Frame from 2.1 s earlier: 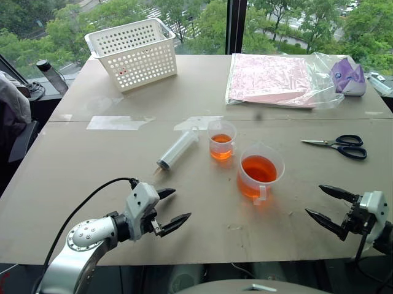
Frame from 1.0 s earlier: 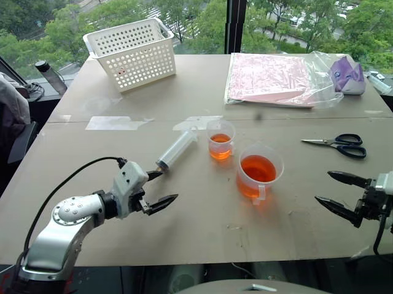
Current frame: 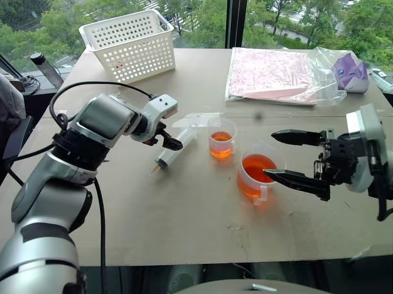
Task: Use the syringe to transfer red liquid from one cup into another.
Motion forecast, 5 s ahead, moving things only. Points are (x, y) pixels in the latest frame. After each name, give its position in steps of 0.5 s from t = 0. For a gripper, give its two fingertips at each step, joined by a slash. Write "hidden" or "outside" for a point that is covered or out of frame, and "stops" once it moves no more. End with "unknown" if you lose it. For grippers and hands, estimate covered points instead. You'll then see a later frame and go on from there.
clear plastic syringe: (176, 148) (175, 147) (175, 146) (173, 144) (172, 142) (170, 120) (179, 78) (246, 80) (272, 120) (278, 130) (280, 133)
left gripper: (167, 137)/(182, 148) (172, 135)/(187, 146) (173, 135)/(188, 146) (174, 135)/(186, 145) (176, 136)/(185, 144) (175, 112)/(183, 120) (185, 65)/(193, 75) (247, 66)/(260, 81) (273, 107)/(285, 127) (278, 118)/(291, 137) (280, 121)/(293, 140)
right gripper: (271, 135)/(263, 170) (278, 133)/(265, 165) (280, 133)/(265, 163) (280, 135)/(265, 165) (280, 137)/(265, 166) (282, 135)/(267, 164) (294, 121)/(279, 150) (339, 83)/(321, 102) (341, 75)/(321, 95) (318, 87)/(295, 110) (304, 101)/(283, 121)

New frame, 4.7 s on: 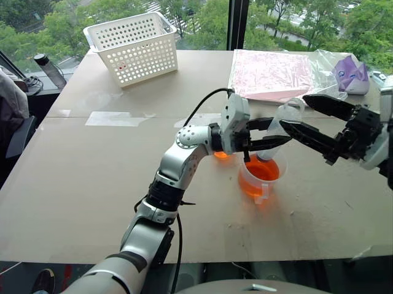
clear plastic syringe: (279, 131) (280, 134) (281, 137) (282, 136) (281, 133) (280, 131) (279, 132) (280, 124) (285, 92) (266, 65) (249, 64)
left gripper: (280, 119)/(292, 138) (281, 123)/(293, 142) (282, 126)/(293, 145) (281, 126)/(293, 145) (280, 124)/(292, 143) (279, 124)/(291, 142) (277, 126)/(289, 144) (278, 118)/(290, 135) (283, 87)/(297, 104) (265, 57)/(280, 73) (249, 55)/(264, 70)
right gripper: (303, 97)/(279, 121) (304, 104)/(286, 121) (306, 111)/(292, 121) (306, 110)/(295, 117) (303, 105)/(295, 111) (302, 101)/(295, 106) (308, 96)/(300, 103) (325, 84)/(316, 92) (337, 75)/(328, 82) (334, 74)/(326, 79) (313, 68)/(305, 74)

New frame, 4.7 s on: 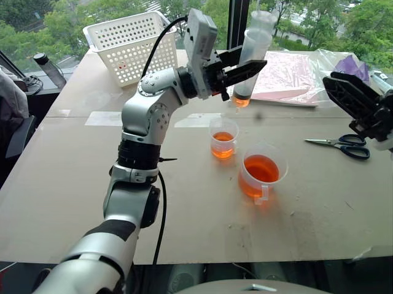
clear plastic syringe: (252, 56) (247, 70) (242, 84) (239, 93) (237, 94) (236, 96) (234, 94) (229, 86) (227, 80) (220, 71) (214, 62)
left gripper: (252, 45)/(267, 62) (247, 61)/(261, 76) (242, 76)/(255, 90) (238, 86)/(250, 99) (237, 85)/(250, 99) (236, 85)/(249, 98) (233, 82)/(247, 95) (228, 74)/(243, 87) (225, 68)/(241, 81) (218, 59)/(235, 70) (211, 50)/(228, 59)
right gripper: (331, 73)/(323, 78) (302, 65)/(293, 70) (272, 56)/(262, 62) (253, 53)/(246, 58) (250, 56)/(243, 61) (247, 60)/(241, 65) (251, 61)/(243, 66) (265, 60)/(254, 66) (277, 59)/(264, 64) (283, 70)/(270, 75) (289, 81)/(276, 86)

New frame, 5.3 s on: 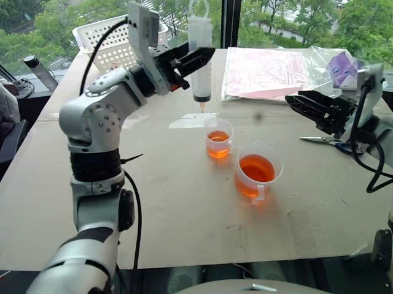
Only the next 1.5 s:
clear plastic syringe: (200, 54) (190, 90) (179, 126) (170, 147)
left gripper: (198, 41)/(215, 49) (188, 65)/(206, 76) (177, 90)/(196, 103) (178, 120)/(195, 139)
right gripper: (298, 92)/(285, 97) (305, 125)/(292, 133) (312, 158)/(300, 169) (320, 184)/(308, 197)

